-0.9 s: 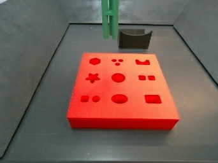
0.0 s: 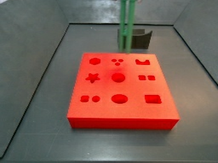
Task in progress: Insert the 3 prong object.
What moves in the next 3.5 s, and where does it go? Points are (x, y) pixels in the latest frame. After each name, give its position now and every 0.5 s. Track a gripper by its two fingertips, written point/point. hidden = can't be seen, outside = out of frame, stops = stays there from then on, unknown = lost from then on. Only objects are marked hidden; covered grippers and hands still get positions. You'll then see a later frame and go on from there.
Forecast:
green three-prong peg: (127, 21) (127, 24) (127, 26) (127, 29) (123, 32) (120, 36) (119, 44) (119, 51)
robot gripper: outside outside outside (121, 10)/(137, 16) (118, 15)/(133, 22) (115, 20)/(129, 28) (114, 28)/(127, 35) (113, 36)/(126, 43)

